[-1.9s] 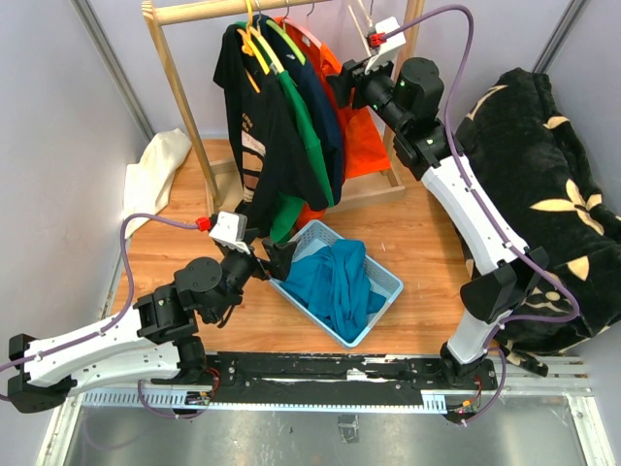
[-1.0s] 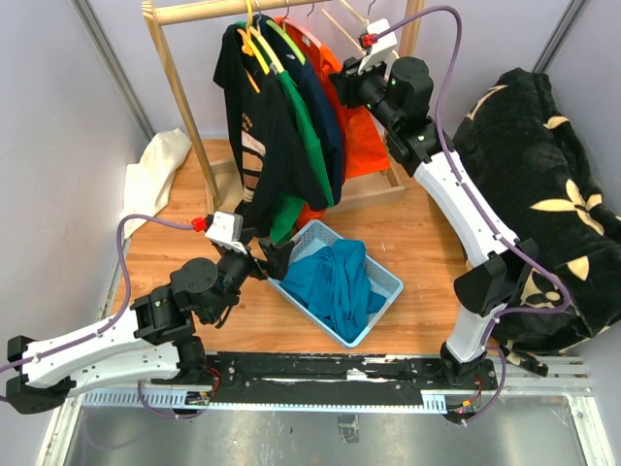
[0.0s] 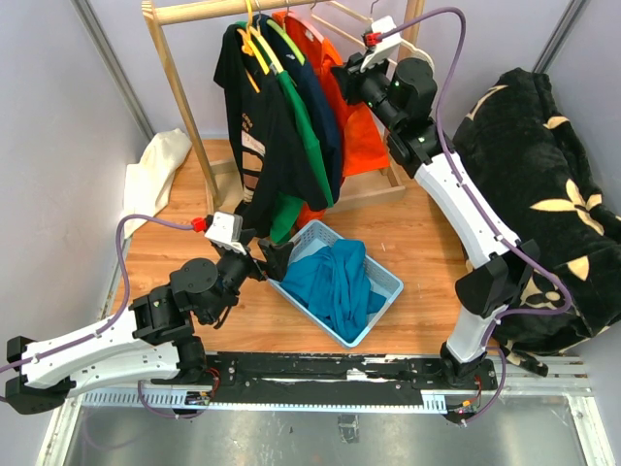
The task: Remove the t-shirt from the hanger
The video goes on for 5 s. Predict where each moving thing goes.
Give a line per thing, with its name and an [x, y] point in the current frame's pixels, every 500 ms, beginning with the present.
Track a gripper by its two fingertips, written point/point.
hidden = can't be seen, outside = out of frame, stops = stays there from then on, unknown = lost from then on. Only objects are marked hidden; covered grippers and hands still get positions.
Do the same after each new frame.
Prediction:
orange t-shirt: [335, 117] [345, 113] [370, 132] [409, 142] [422, 155] [416, 166] [412, 171] [405, 182] [403, 181] [401, 192] [400, 194]
pink hanger: [316, 48] [333, 46] [365, 67] [418, 75] [426, 89] [414, 101] [409, 108] [400, 116] [398, 117] [393, 125] [390, 127]
robot's left gripper: [256, 231]/[292, 241] [260, 227]/[296, 236] [285, 195]/[324, 208] [330, 140]/[373, 156] [353, 83]/[396, 99] [357, 77]/[394, 89] [380, 77]/[380, 77] [400, 122]/[401, 123] [378, 115]/[403, 141] [392, 74]/[422, 106] [403, 89]/[423, 110]
robot's right gripper: [334, 65]/[338, 63] [348, 63]/[353, 60] [382, 106]/[386, 104] [451, 126]/[457, 124] [449, 152]/[455, 149] [449, 160]/[454, 158] [443, 163]/[448, 160] [430, 158]/[435, 156] [431, 158]/[436, 156] [427, 164]/[432, 161] [425, 168]/[430, 166]

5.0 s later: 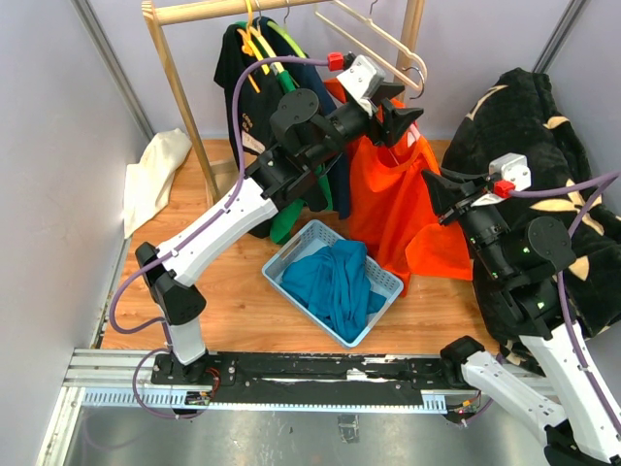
orange t-shirt: [400, 194] [400, 194] [395, 189] [390, 172] [390, 171] [389, 171] [391, 175] [392, 178] [392, 179] [393, 180] [386, 176]
pink hanger: [390, 127] [390, 127] [385, 118] [374, 100] [373, 98] [373, 99] [375, 102] [376, 104] [378, 105] [378, 107] [377, 112]
robot's left gripper: [404, 89]/[423, 109] [415, 101]/[416, 101] [409, 97]/[409, 98] [384, 64]/[385, 64] [381, 63]/[381, 63] [379, 61]/[380, 61] [375, 57]/[376, 57] [376, 58]/[377, 58] stops
robot's right gripper: [425, 168]/[430, 166] [425, 168]/[430, 165] [416, 176]/[450, 159] [424, 187]/[460, 171] [426, 209]/[454, 198] [442, 206]/[444, 206] [447, 226]/[448, 226] [438, 227]/[467, 221] [428, 208]/[454, 200] [449, 200]/[450, 200] [439, 224]/[440, 224]

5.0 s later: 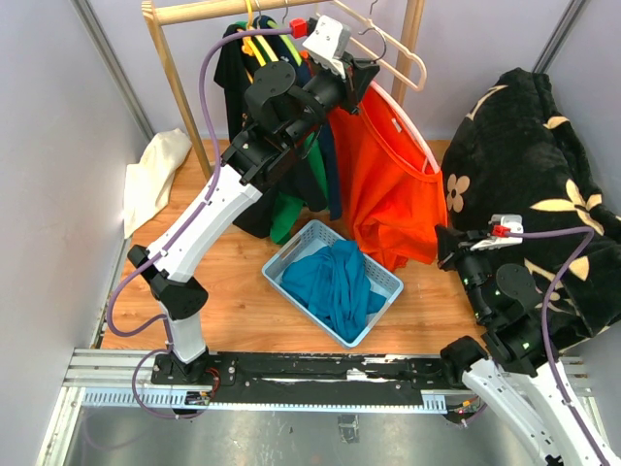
orange t-shirt: [386, 176] [389, 178] [391, 180] [391, 179] [391, 181] [389, 182] [390, 183] [384, 177] [378, 176] [372, 176] [373, 182]
pink hanger: [377, 112] [378, 109] [378, 106] [379, 106] [381, 109] [381, 114] [382, 114] [387, 108] [387, 110] [386, 117] [389, 128]
robot's left gripper: [375, 62]/[376, 63] [375, 60]/[376, 60] [376, 60]/[376, 60] [376, 60]/[377, 60] [377, 63]/[377, 63] [378, 66]/[379, 66] [378, 64]/[379, 65] [377, 52]/[377, 52] [373, 49]/[373, 49] [379, 66]/[379, 67] [383, 77]/[383, 77]
robot's right gripper: [439, 224]/[440, 224] [433, 227]/[450, 226] [438, 205]/[463, 199] [437, 192]/[438, 191] [443, 220]/[444, 220] [435, 220]/[436, 220] [439, 220]/[440, 220] [432, 222]/[433, 222] [432, 215]/[438, 214] [454, 211]/[481, 206] [463, 197]/[499, 183]

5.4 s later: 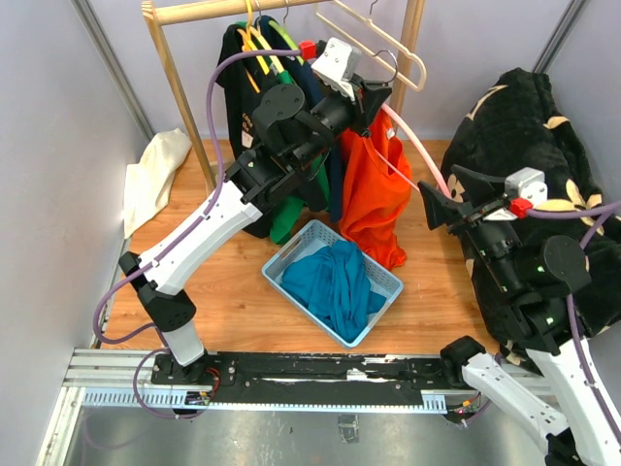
pink hanger: [393, 135] [395, 141] [395, 142] [393, 143] [394, 145] [399, 148] [401, 149] [401, 150] [402, 151] [428, 153] [451, 146]
robot's left gripper: [389, 87]/[390, 87] [394, 94]/[395, 94] [395, 95]/[396, 95] [395, 94]/[396, 95] [393, 98]/[395, 99] [378, 96]/[402, 110] [350, 122]/[376, 137] [369, 119]/[393, 134] [386, 113]/[386, 114] [373, 81]/[374, 81] [360, 82]/[360, 82]
robot's right gripper: [420, 180]/[450, 164] [414, 172]/[443, 158] [422, 166]/[433, 160] [422, 166]/[427, 164] [422, 170]/[427, 167] [430, 171]/[435, 169] [435, 172]/[440, 170] [433, 174]/[438, 172] [433, 175]/[438, 173] [466, 187]/[471, 184] [496, 198]/[502, 196]

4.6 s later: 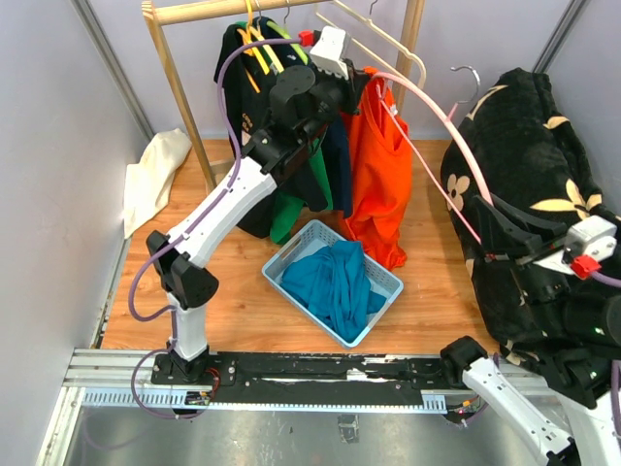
orange t-shirt: [376, 173] [366, 186] [367, 197] [365, 205] [364, 206] [364, 206] [367, 204] [370, 201] [366, 192] [350, 178] [309, 183]
pink hanger: [438, 153] [456, 143] [409, 106] [375, 69] [360, 61] [347, 60] [344, 58] [346, 55] [341, 61] [342, 60] [351, 61]
robot's left gripper: [367, 74]/[367, 74] [359, 98]/[360, 98] [366, 141]/[366, 141] [356, 160]/[356, 160] [352, 166]/[352, 166] [351, 167]/[351, 168] [349, 167]/[350, 168] [358, 135]/[359, 135] [367, 94]/[367, 94] [348, 73]/[349, 73] [295, 55]/[295, 56]
robot's right gripper: [477, 193]/[482, 190] [495, 189]/[500, 186] [440, 133]/[445, 131] [403, 91]/[408, 89] [378, 79]/[383, 77] [375, 68]/[379, 66] [371, 70]/[374, 68] [373, 71]/[400, 56] [434, 92]/[476, 74] [453, 133]/[496, 117] [452, 144]/[493, 129]

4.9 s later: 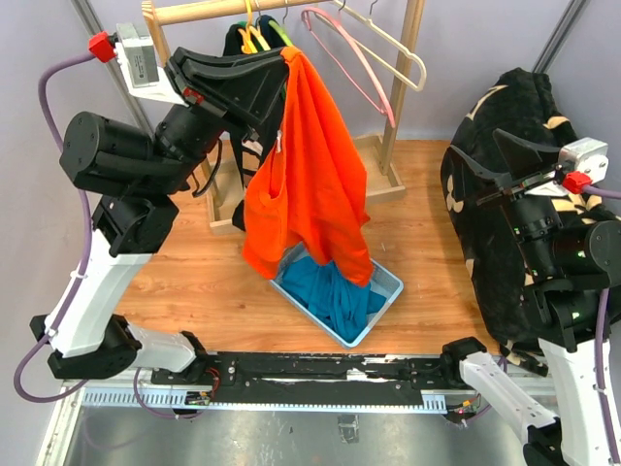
orange t-shirt: [307, 179] [321, 209] [334, 243] [337, 267] [331, 275] [330, 276] [333, 280] [337, 286] stops
robot's left gripper: [295, 52]/[295, 53] [338, 97]/[338, 97] [357, 166]/[357, 167] [337, 214]/[338, 214] [302, 231]/[302, 231] [295, 236]/[295, 236] [318, 246]/[318, 247] [349, 281]/[349, 281] [346, 290]/[347, 291] [343, 267]/[358, 277] [318, 240]/[344, 254]
robot's right gripper: [451, 143]/[493, 128] [450, 151]/[491, 135] [447, 154]/[488, 140] [445, 157]/[485, 143] [442, 162]/[481, 149] [435, 167]/[472, 154] [429, 172]/[465, 159] [427, 173]/[462, 161] [426, 173]/[461, 161] [422, 173]/[456, 161] [406, 154]/[437, 141]

